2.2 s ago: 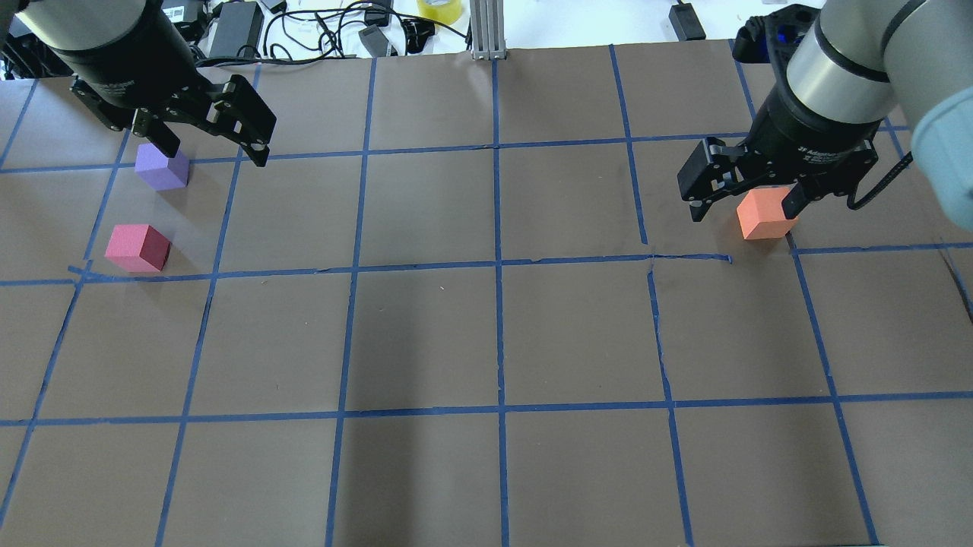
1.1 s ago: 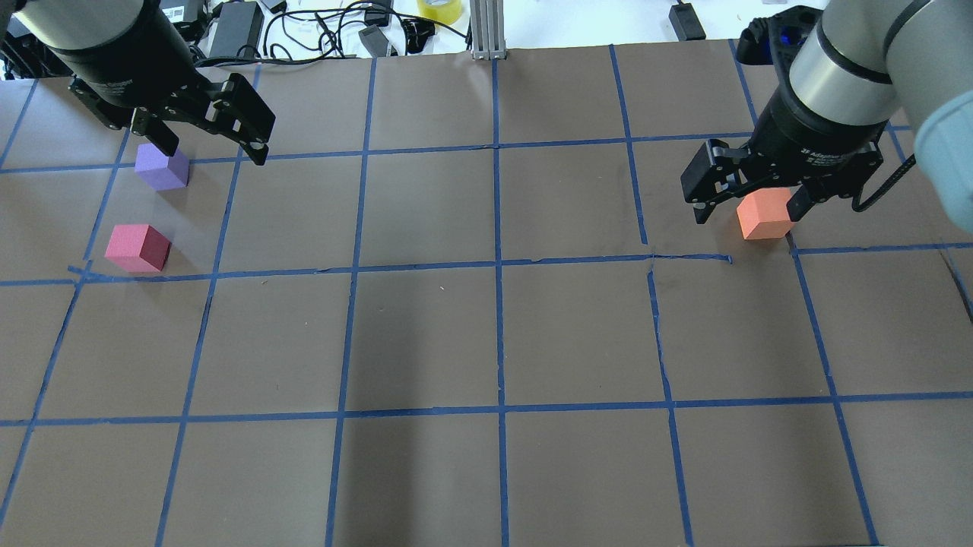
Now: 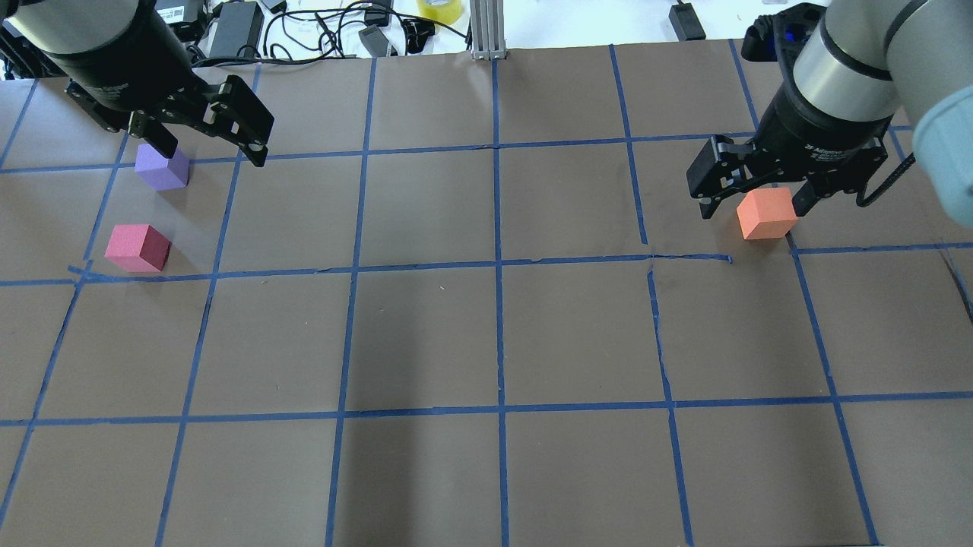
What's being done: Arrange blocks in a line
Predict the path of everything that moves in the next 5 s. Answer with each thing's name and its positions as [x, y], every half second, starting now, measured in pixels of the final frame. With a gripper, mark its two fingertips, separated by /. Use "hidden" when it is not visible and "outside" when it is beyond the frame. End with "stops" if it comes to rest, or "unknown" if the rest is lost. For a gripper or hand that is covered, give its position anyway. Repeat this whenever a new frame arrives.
orange block: [766, 214] [766, 214] [766, 214] [766, 214] [766, 214] [766, 214] [767, 214] [770, 207] [726, 190] [631, 183] [533, 195]
robot's left gripper: [177, 151]/[260, 158] [174, 151]/[259, 158] [180, 161]/[263, 169] [185, 173]/[268, 179] stops
robot's right gripper: [708, 210]/[793, 208] [747, 199]/[828, 204] [762, 187]/[835, 191] [749, 198]/[811, 199] [766, 207]/[824, 207] [756, 199]/[812, 201] [747, 212]/[800, 213] [753, 216]/[787, 217] [719, 187]/[756, 190] [609, 180]/[645, 188] [512, 196]/[546, 205]

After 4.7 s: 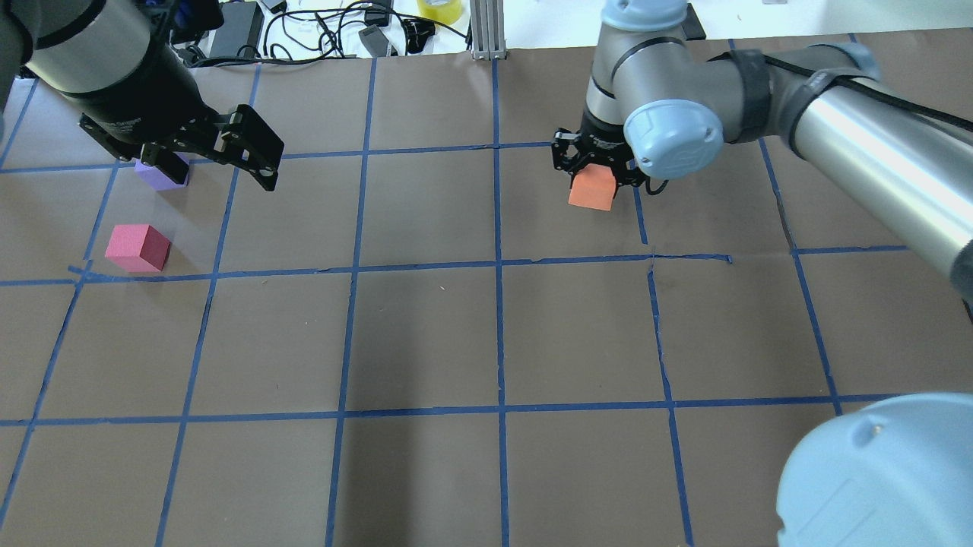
orange block: [593, 185] [503, 201] [482, 211] [479, 216] stops
robot's left gripper: [189, 177]/[271, 182] [190, 178]/[271, 183] [189, 176]/[271, 181] [189, 175]/[271, 180] [191, 177]/[272, 182] [188, 177]/[270, 183] [190, 176]/[271, 181] [257, 162]/[332, 157] [393, 174]/[457, 168] [436, 196]/[491, 191] [449, 218]/[498, 214]
robot's right gripper: [574, 185]/[609, 193] [488, 202]/[521, 209] [466, 218]/[499, 217] [467, 226]/[499, 224] [466, 230]/[499, 228] [456, 223]/[507, 221] [491, 174]/[547, 177] [601, 112]/[670, 119] [669, 113]/[747, 115] [671, 137]/[747, 131] [682, 146]/[759, 142]

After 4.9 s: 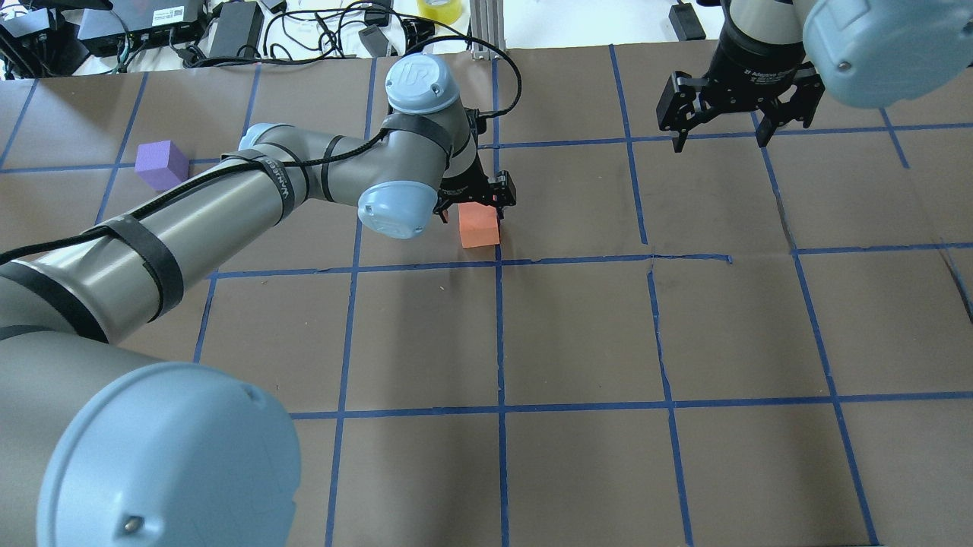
orange block: [479, 222] [438, 202] [390, 184] [270, 188] [150, 191] [127, 196] [128, 202] [142, 206] stops
robot's left gripper: [448, 216]/[499, 211] [461, 213]/[492, 209] [377, 180]/[408, 175] [224, 169]/[258, 166] [128, 184]/[159, 183] [109, 190]/[138, 191] [119, 199]/[147, 199] [130, 205]/[157, 204] [142, 205]/[170, 204] stops
robot's right gripper: [680, 146]/[757, 141] [685, 144]/[763, 140] [689, 141]/[766, 136] [690, 138]/[767, 134] [689, 134]/[766, 130] [689, 132]/[766, 129] [689, 132]/[766, 128] [689, 132]/[766, 128] [688, 131]/[765, 128] [661, 150]/[738, 152] [668, 150]/[747, 152]

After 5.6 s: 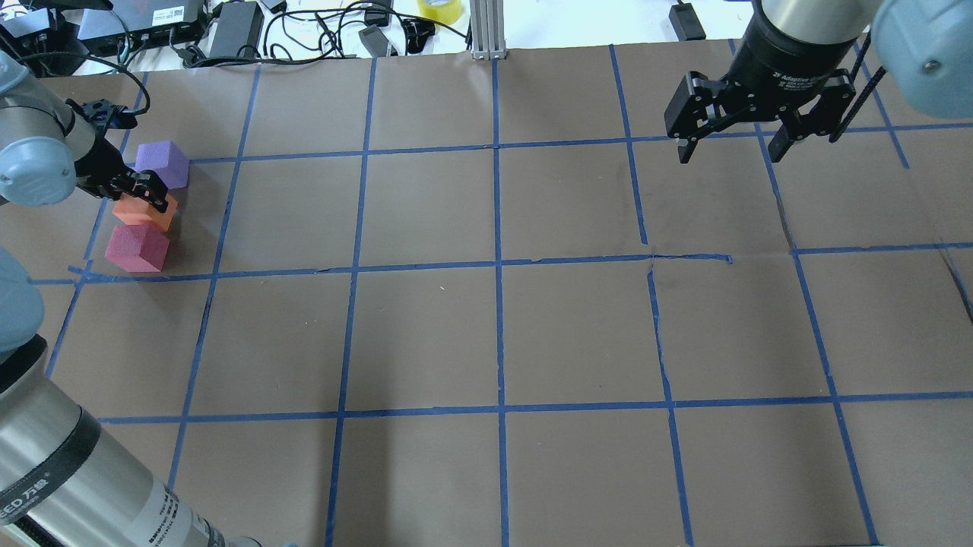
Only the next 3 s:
robot's left gripper: [137, 205]/[164, 207] [138, 207]/[165, 209] [124, 200]/[165, 204] [100, 180]/[152, 187] [186, 126]/[254, 138] [269, 160]/[352, 161] [271, 176]/[356, 174]

